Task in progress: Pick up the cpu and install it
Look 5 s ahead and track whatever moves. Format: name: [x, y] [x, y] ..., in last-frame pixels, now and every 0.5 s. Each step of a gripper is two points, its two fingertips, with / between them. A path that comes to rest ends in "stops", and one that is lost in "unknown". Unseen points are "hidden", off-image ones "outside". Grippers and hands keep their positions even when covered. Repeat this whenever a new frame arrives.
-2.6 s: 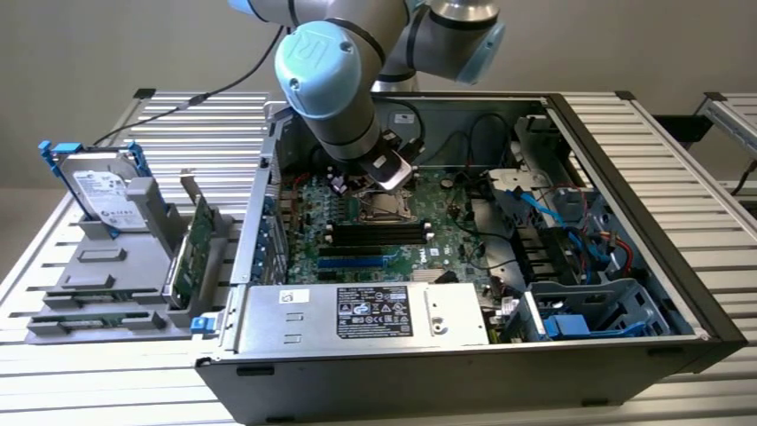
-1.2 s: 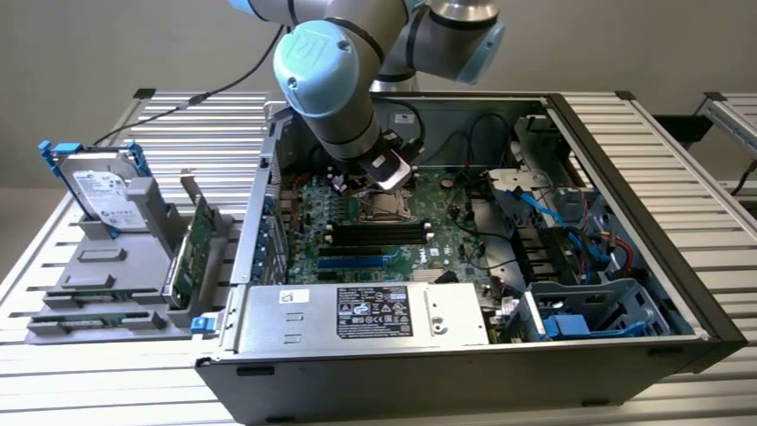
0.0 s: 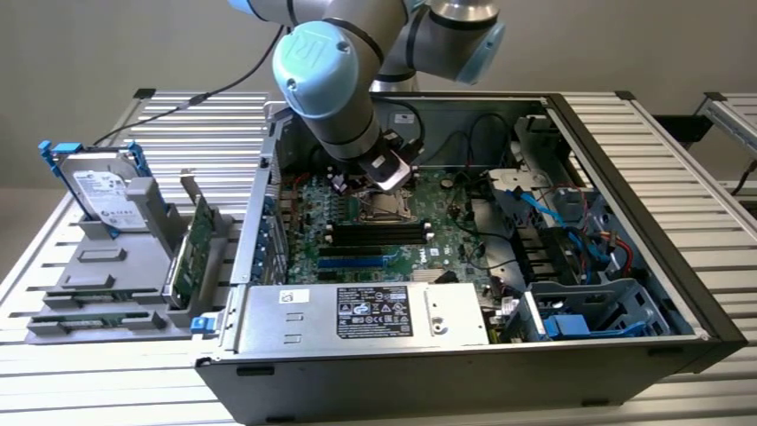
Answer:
metal CPU socket lever: [376, 191] [376, 191] [376, 190] [375, 189] [375, 187] [374, 186] [373, 185] [372, 183] [371, 182] stops
gripper: [377, 183]/[377, 183] [376, 182]/[377, 182] [376, 181]/[376, 181] [375, 181]/[376, 181] [375, 179]/[375, 179] [375, 177]/[376, 177] [375, 175]/[375, 175] [372, 174]/[372, 174] [369, 173]/[370, 172] [366, 169]/[366, 169] [363, 168]/[363, 168]

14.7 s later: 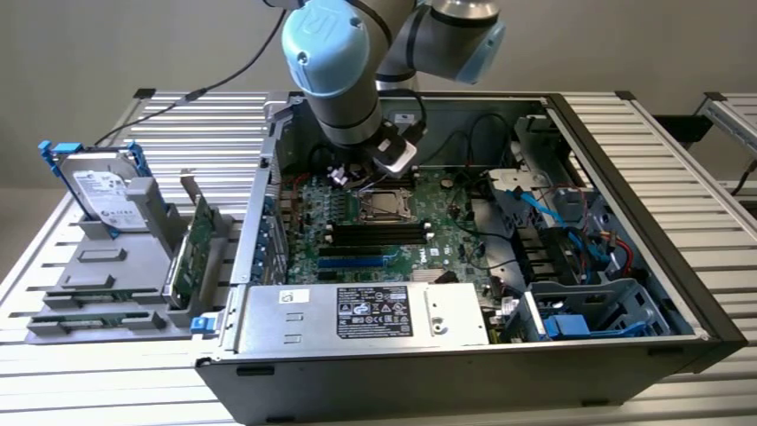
gripper: [372, 177]/[372, 177] [373, 176]/[373, 176] [375, 176]/[376, 176] [378, 177]/[378, 177] [378, 176]/[378, 176] [378, 177]/[379, 177] [380, 179]/[381, 178] [384, 179]/[384, 179] [388, 184]/[388, 184] stops

